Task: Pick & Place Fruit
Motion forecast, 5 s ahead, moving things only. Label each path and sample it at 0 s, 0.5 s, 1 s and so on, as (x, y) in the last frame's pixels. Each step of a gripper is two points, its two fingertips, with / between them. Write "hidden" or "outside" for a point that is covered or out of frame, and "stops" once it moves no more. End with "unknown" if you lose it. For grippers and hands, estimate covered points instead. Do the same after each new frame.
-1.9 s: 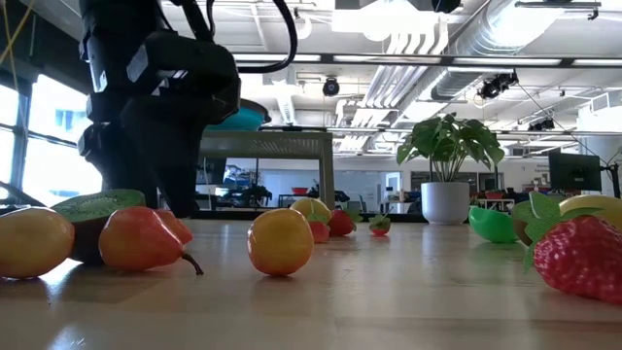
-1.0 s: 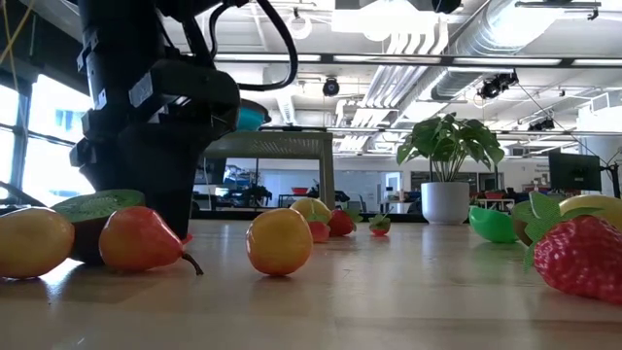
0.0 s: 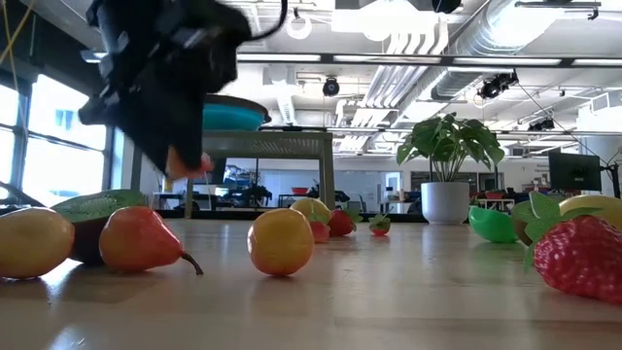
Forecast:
small orange toy fruit piece: (188, 163) (212, 122) (235, 80) (243, 55) (229, 73) (223, 90) hidden hidden hidden hidden hidden
robot's left gripper: (173, 182)/(189, 174) (225, 81)/(238, 67) (244, 67)/(255, 55) (247, 60)/(256, 52) (222, 78)/(231, 74) (218, 101)/(228, 99) (213, 103)/(225, 101) (215, 103)/(234, 98) (235, 79)/(244, 75) (256, 57)/(256, 56) (234, 22)/(234, 21)
robot's right gripper: outside outside outside (373, 2)/(373, 2) (375, 25)/(375, 25) (379, 39)/(379, 39) (379, 39)/(379, 39) (379, 39)/(379, 39) (380, 44)/(380, 44) (383, 37)/(383, 37) (389, 14)/(389, 14)

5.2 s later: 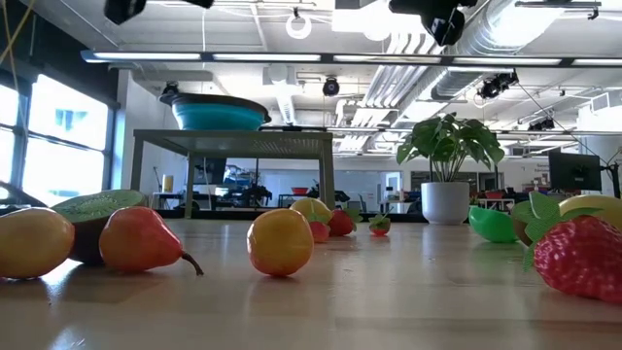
robot's left gripper: (213, 5)/(214, 4) (177, 2)/(177, 0) (132, 62)/(133, 60) (77, 92)/(80, 91) outside/(2, 102) outside outside/(15, 141) outside outside/(101, 141) (73, 201)/(165, 179) (62, 201)/(158, 180)
robot's right gripper: (390, 9)/(390, 9) (379, 3)/(379, 3) (379, 4)/(379, 4) outside (380, 5)/(380, 5) (381, 9)/(381, 10) (381, 10)/(381, 10) (381, 10)/(381, 10) (380, 10)/(380, 10) (384, 18)/(384, 18) (386, 24)/(386, 24)

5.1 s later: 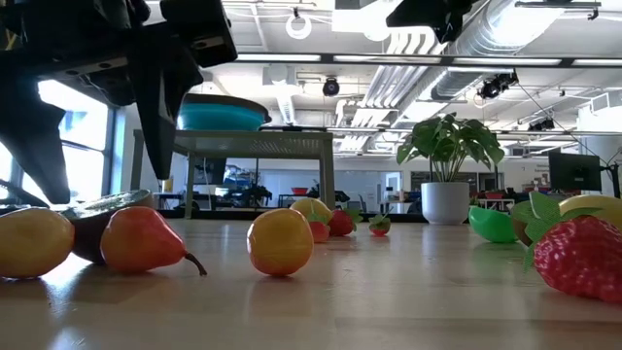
kiwi half: (106, 227) (106, 227) (101, 226) (82, 226) (77, 227) (68, 227) (58, 227) (58, 227) (58, 227) (58, 227) (57, 158)
red pear: (142, 240) (142, 240) (149, 241) (178, 243) stops
yellow mango: (29, 243) (29, 243) (26, 243) (11, 245) stops
robot's left gripper: (62, 201)/(158, 180) (69, 201)/(151, 179) (65, 218)/(146, 200) (63, 236)/(148, 217) (54, 245)/(133, 229) (48, 245)/(122, 232) (28, 262)/(99, 256) (22, 265)/(94, 259) (24, 266)/(87, 262) (17, 267)/(80, 263) (26, 219)/(79, 211)

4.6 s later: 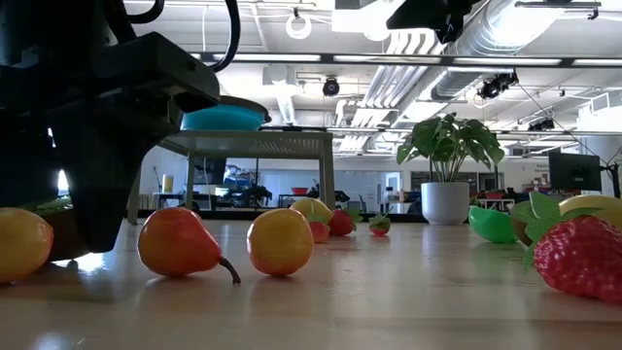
kiwi half: (58, 227) (57, 141) hidden hidden (192, 16) (206, 56) (218, 89) hidden hidden hidden hidden
robot's left gripper: (17, 266)/(77, 263) (33, 195)/(82, 184) (118, 40)/outside outside (196, 31)/(213, 14) (207, 69)/(225, 59) (218, 101)/(236, 93) (217, 113)/(235, 108) (219, 122)/(237, 118) stops
robot's right gripper: (387, 26)/(387, 26) (387, 26)/(387, 26) (387, 30)/(387, 30) (389, 34)/(389, 34) (386, 32)/(386, 32) (391, 42)/(391, 42) (400, 60)/(400, 60) stops

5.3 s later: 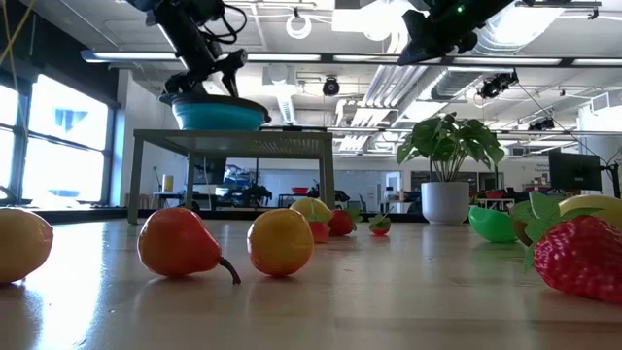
robot's left gripper: (217, 108)/(238, 102) (224, 102)/(230, 99) (227, 98)/(230, 97) (230, 54)/(232, 52) (220, 40)/(223, 37) (217, 17)/(219, 12) outside (167, 1)/outside (116, 1)/(116, 1) outside outside
robot's right gripper: (401, 62)/(401, 62) (401, 62)/(401, 62) (401, 62)/(401, 62) (401, 62)/(401, 62) (393, 60)/(393, 60) (383, 47)/(384, 47) (382, 40)/(382, 40) (383, 45)/(383, 45) (386, 50)/(386, 50) stops

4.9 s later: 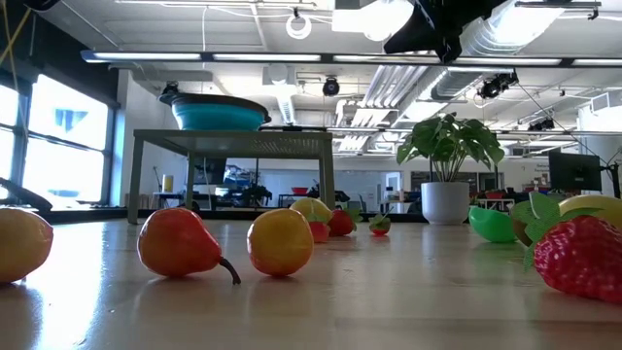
red strawberry: hidden hidden hidden hidden hidden hidden hidden hidden (0, 202) (33, 135) (144, 86)
robot's left gripper: outside outside outside outside outside outside outside outside outside outside (157, 78)/(157, 77)

